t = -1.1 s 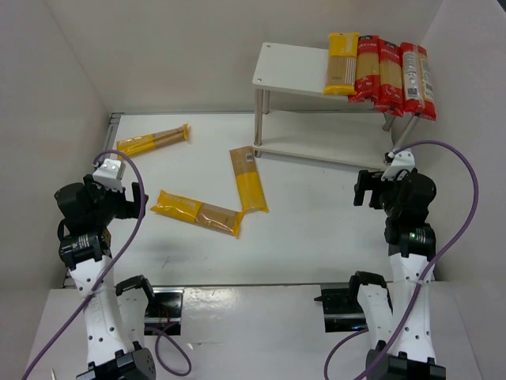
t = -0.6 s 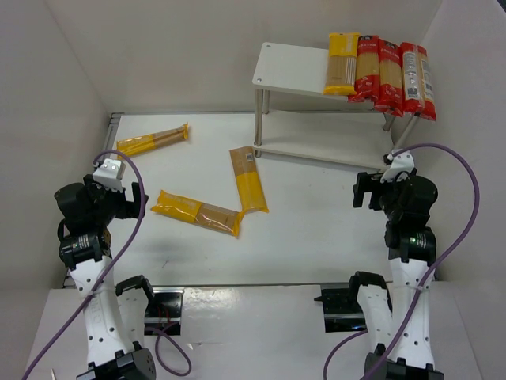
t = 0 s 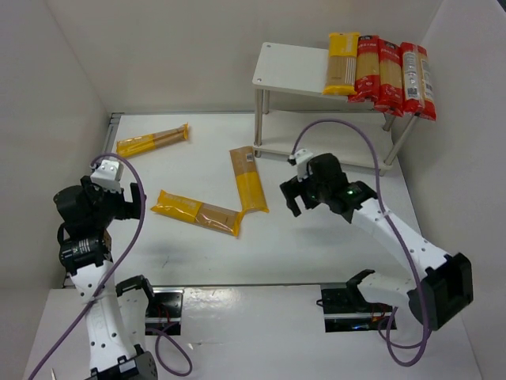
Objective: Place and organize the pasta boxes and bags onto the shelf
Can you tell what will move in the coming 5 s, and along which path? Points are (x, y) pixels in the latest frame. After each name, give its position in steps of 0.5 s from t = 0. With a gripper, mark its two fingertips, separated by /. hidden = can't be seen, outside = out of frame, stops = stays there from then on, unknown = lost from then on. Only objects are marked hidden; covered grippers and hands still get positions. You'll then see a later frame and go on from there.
yellow spaghetti bag: (249, 180) (249, 180) (249, 180) (249, 179) (250, 179) (241, 189) (229, 197) (223, 162) (246, 109) (286, 67) (310, 61)
robot's right gripper: (288, 205)/(310, 189) (244, 189)/(268, 178) (231, 181)/(255, 175) (241, 181)/(265, 177) (238, 182)/(261, 177) (241, 181)/(249, 179) (223, 201)/(231, 196) (218, 172)/(227, 166) (234, 91)/(246, 87) (282, 64)/(295, 64) (304, 56)/(317, 57)

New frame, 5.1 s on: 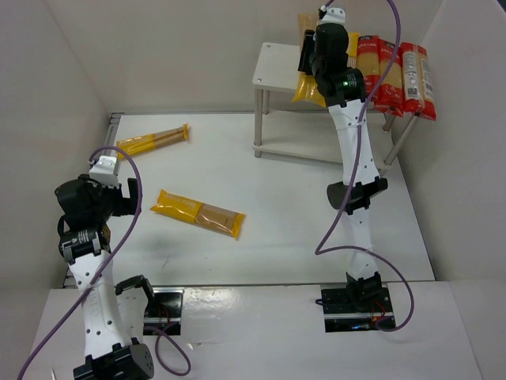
robot's right gripper: (304, 56)/(317, 57) (311, 52)/(323, 54) (315, 51)/(327, 53) (307, 51)/(337, 55) (301, 35)/(336, 39) (302, 101)/(336, 102) (340, 160)/(373, 157) (364, 178)/(398, 180) (378, 180)/(412, 185) (374, 180)/(409, 184) (374, 180)/(408, 183)

